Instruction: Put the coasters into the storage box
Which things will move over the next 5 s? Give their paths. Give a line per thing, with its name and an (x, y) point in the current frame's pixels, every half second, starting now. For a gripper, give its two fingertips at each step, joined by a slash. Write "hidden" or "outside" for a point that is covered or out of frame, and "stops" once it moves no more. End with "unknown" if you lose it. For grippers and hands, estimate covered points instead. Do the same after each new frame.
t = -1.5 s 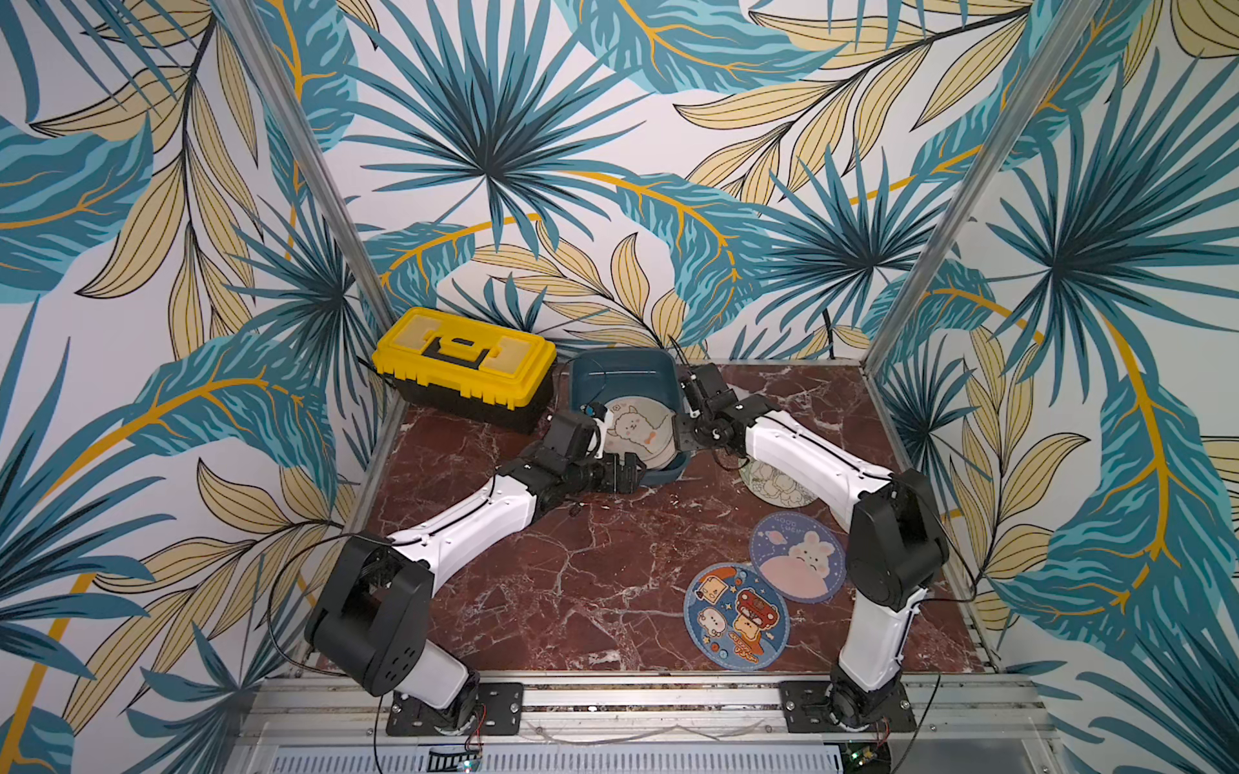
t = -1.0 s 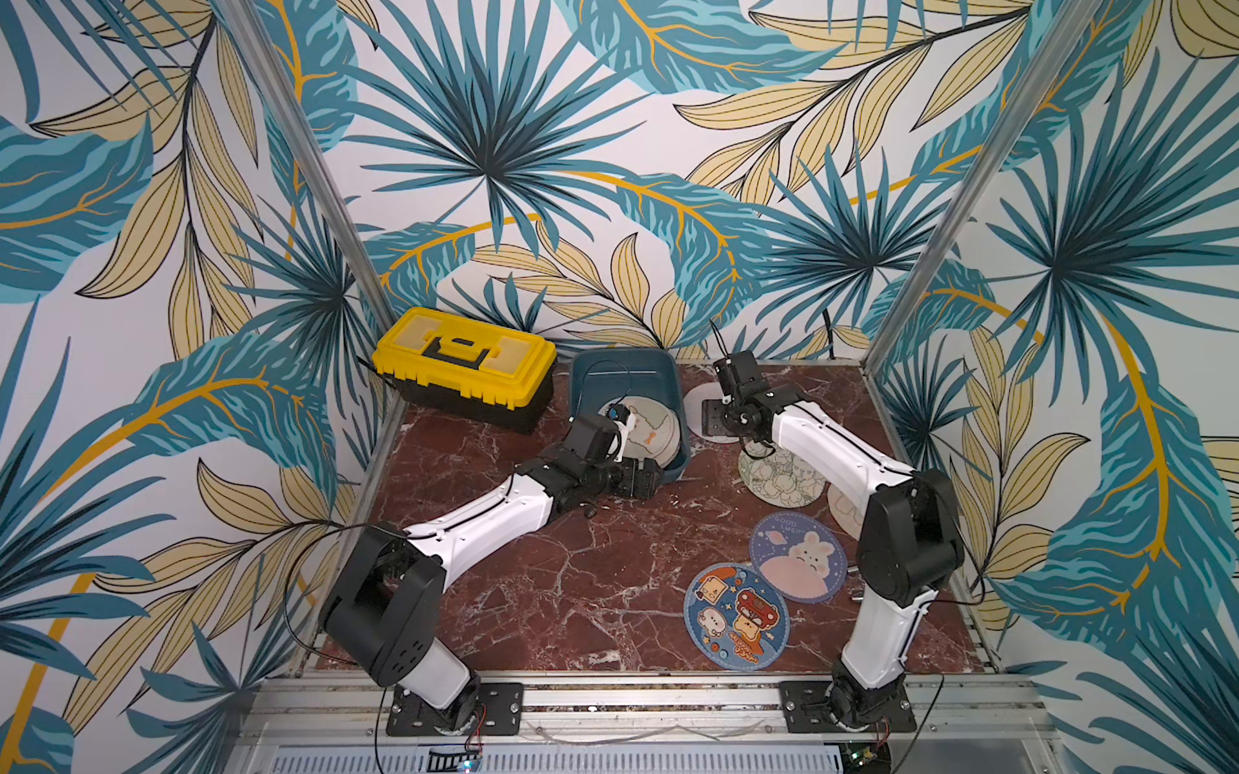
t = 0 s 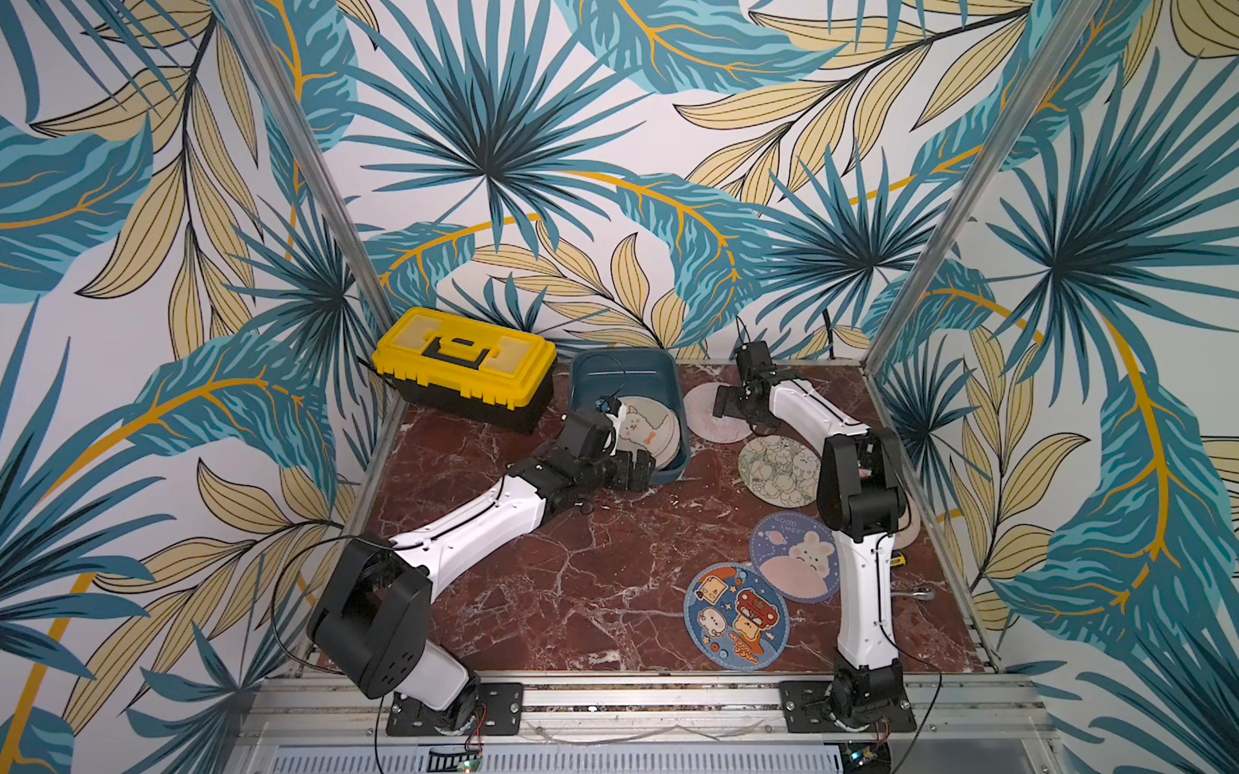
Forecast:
pale pink round coaster: (716, 412) (716, 412) (716, 412) (714, 409) (712, 408) (714, 413) (719, 416) (709, 411) (668, 402) (626, 393) (613, 411)
robot's left gripper: (610, 455)/(655, 464) (608, 454)/(653, 462) (607, 453)/(652, 462) (606, 453)/(651, 461) (606, 452)/(651, 461) (605, 452)/(650, 461) (603, 451)/(649, 461) (598, 448)/(644, 461) (588, 449)/(635, 462) (580, 453)/(628, 467) (573, 450)/(622, 463)
robot's right gripper: (722, 409)/(763, 418) (720, 411)/(759, 422) (718, 414)/(755, 426) (729, 417)/(746, 423) (737, 421)/(738, 421) (737, 424)/(738, 424) (745, 421)/(746, 422) (748, 400)/(749, 400) (719, 375)/(720, 375) (642, 363)/(643, 363) (628, 405)/(629, 404)

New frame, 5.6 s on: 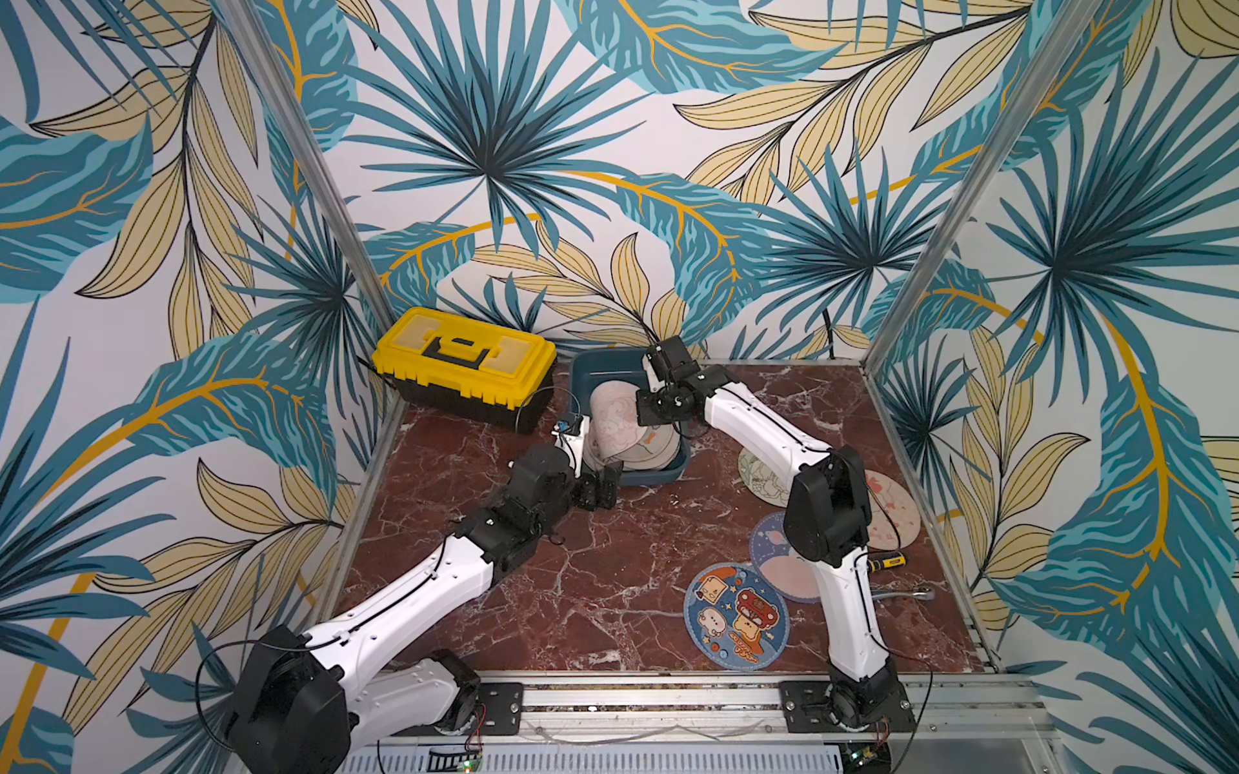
robot's left gripper: (573, 452)/(622, 465) (573, 453)/(622, 465) (576, 456)/(624, 468) (582, 462)/(628, 477) (601, 490)/(644, 514) (644, 520)/(678, 559) (661, 533)/(690, 575) (678, 545)/(704, 590) (680, 546)/(704, 592) (676, 552)/(699, 598) (672, 553)/(695, 598)
robot's right gripper: (646, 412)/(647, 412) (667, 412)/(668, 412) (659, 427)/(674, 427) (669, 425)/(692, 424) (699, 479)/(724, 478) (727, 536)/(755, 540) (745, 567)/(776, 576) (760, 588)/(799, 603) (756, 593)/(797, 611) (748, 605)/(787, 624) (746, 603)/(758, 609)

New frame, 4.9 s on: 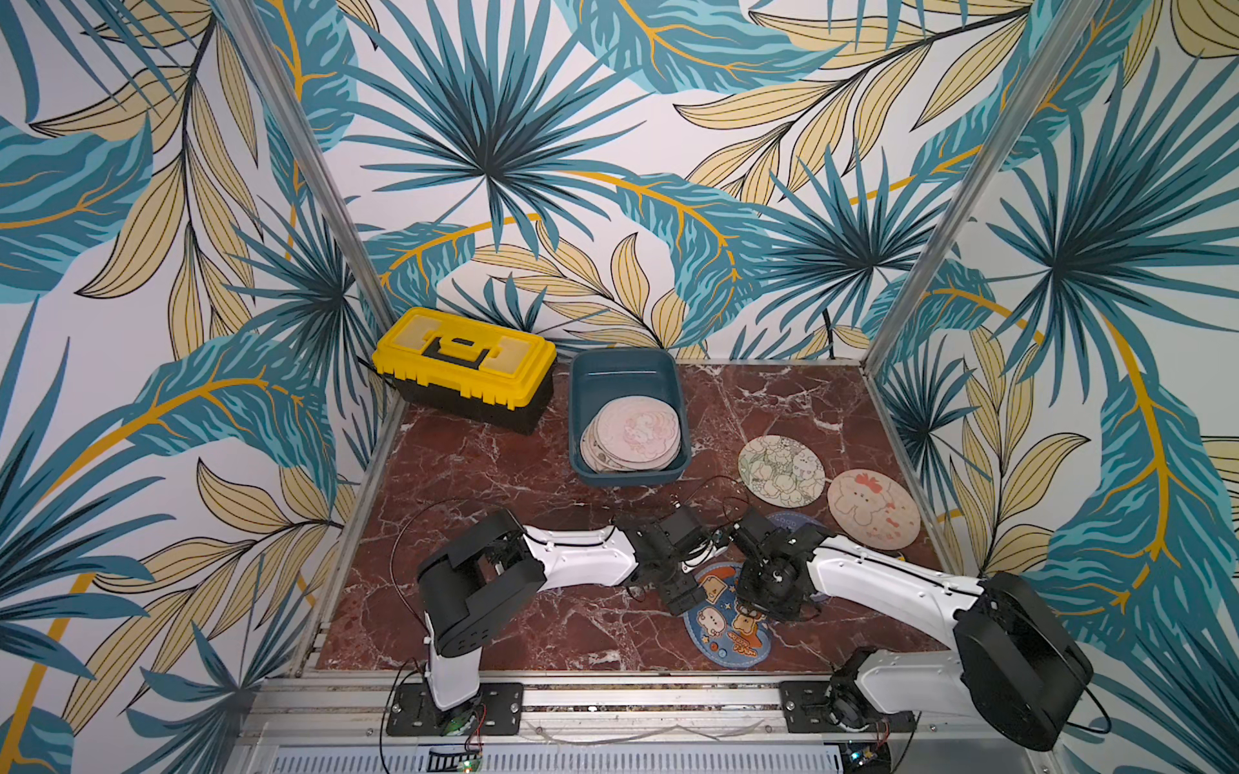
blue cartoon animal coaster: (728, 613) (718, 576) (707, 539) (693, 499) (661, 451) (627, 420) (612, 417) (621, 423) (631, 428) stops
robot's left gripper: (673, 554)/(696, 599) (654, 542)/(683, 582) (640, 510)/(676, 543) (620, 485)/(659, 515) (624, 476)/(662, 507) (603, 469)/(641, 501) (586, 462)/(625, 485) (587, 467)/(624, 487) (589, 471)/(626, 490) (596, 462)/(633, 479) (626, 464)/(660, 486)
robot's right gripper: (746, 604)/(764, 612) (745, 600)/(747, 600) (716, 536)/(718, 537) (694, 480)/(696, 480) (657, 429)/(659, 429) (618, 406)/(620, 405) (603, 402)/(604, 402) (628, 410)/(630, 410) (628, 412)/(650, 412) (630, 411)/(662, 411) (665, 405)/(701, 407)

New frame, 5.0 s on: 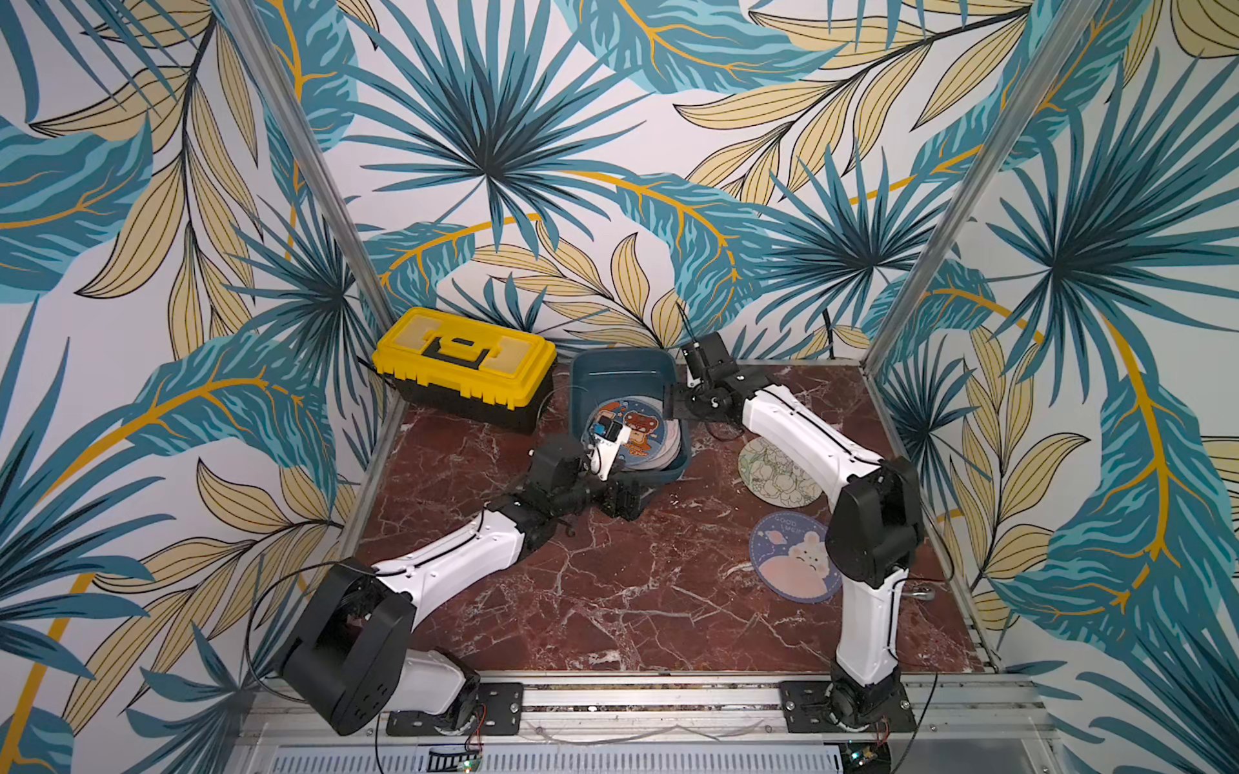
robot's left gripper: (626, 464)/(660, 486) (681, 476)/(711, 503) (733, 509)/(762, 538) (742, 534)/(772, 562) (741, 540)/(771, 568) (754, 544)/(779, 567) (761, 542)/(786, 564) (751, 545)/(779, 569) (746, 542)/(776, 566) (754, 546)/(783, 570) (761, 551)/(788, 574)
robot's right gripper: (665, 405)/(702, 407) (724, 451)/(766, 458) (770, 498)/(811, 514) (776, 506)/(813, 527) (774, 520)/(807, 541) (776, 521)/(807, 541) (786, 519)/(817, 540) (804, 516)/(834, 539) (798, 519)/(827, 542) (796, 515)/(823, 538) (789, 505)/(813, 528)

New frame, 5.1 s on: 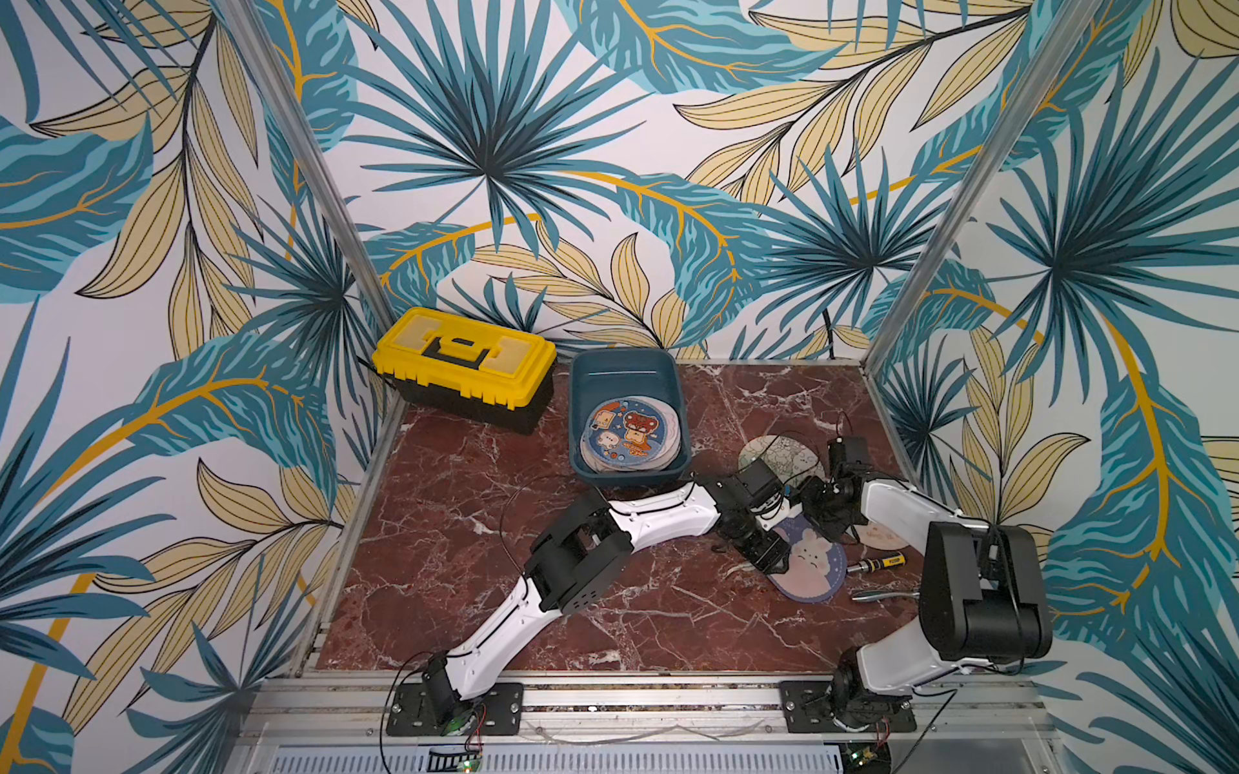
purple bunny coaster: (798, 557) (798, 557) (798, 557) (790, 552) (769, 526) (726, 468) (676, 422) (644, 420) (637, 429) stops
robot's left gripper: (762, 552)/(787, 573) (768, 560)/(781, 571) (773, 569)/(774, 570) (766, 566)/(767, 567) (753, 539)/(754, 540) (722, 498)/(723, 499) (665, 439)/(667, 439) (638, 427)/(640, 427) (617, 450)/(619, 450) (597, 448)/(624, 452) (614, 430)/(656, 443)
robot's right gripper: (789, 504)/(812, 527) (787, 500)/(809, 523) (786, 499)/(808, 522) (789, 498)/(812, 520) (791, 479)/(817, 500) (792, 462)/(819, 482) (783, 452)/(811, 470) (776, 450)/(804, 466) stops

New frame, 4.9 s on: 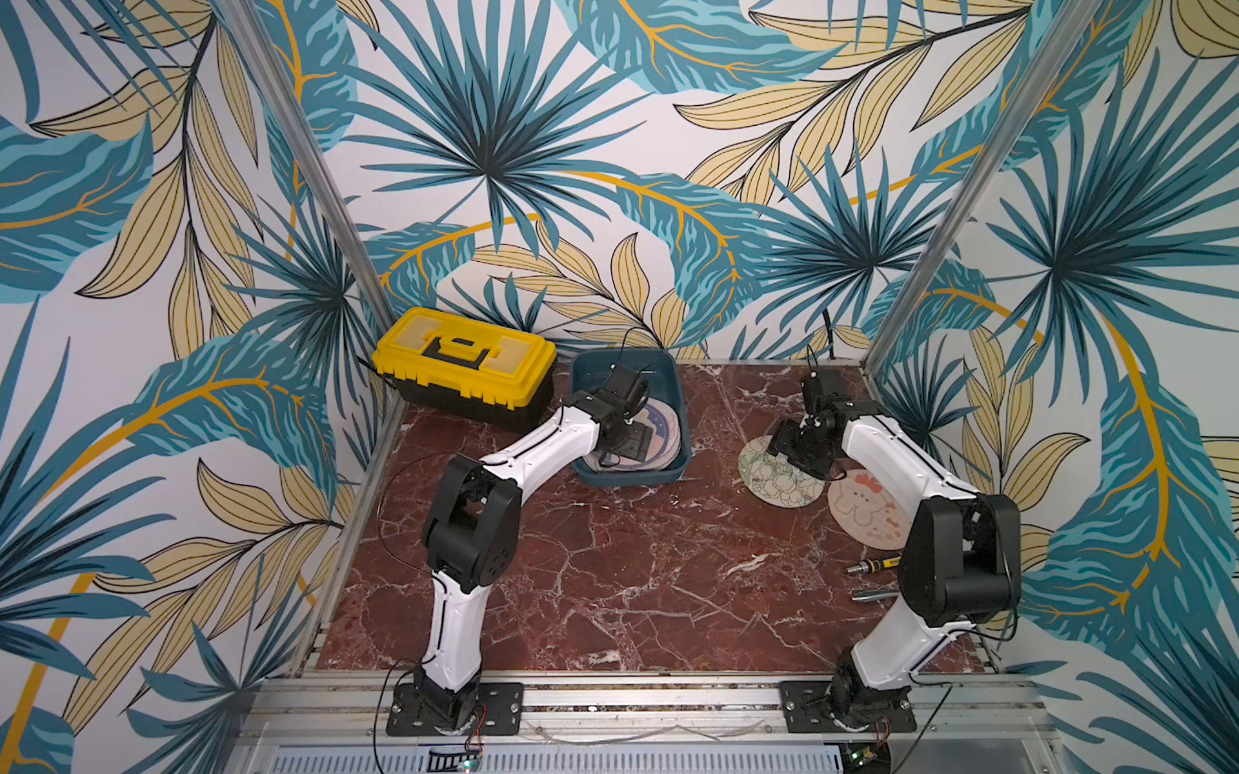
robot's left gripper: (605, 436)/(642, 447) (661, 430)/(704, 451) (704, 468)/(742, 497) (712, 477)/(749, 505) (713, 478)/(750, 505) (713, 478)/(750, 506) (713, 478)/(749, 506) (713, 477)/(749, 506) (710, 476)/(746, 507) (710, 463)/(747, 494) (717, 461)/(753, 494)
robot's right gripper: (771, 452)/(799, 467) (770, 452)/(799, 468) (772, 459)/(802, 473) (786, 465)/(817, 480) (788, 474)/(823, 492) (784, 477)/(819, 496) (789, 478)/(816, 494) (796, 481)/(801, 484) (797, 481)/(798, 481) (792, 453)/(793, 454) (773, 442)/(774, 442)

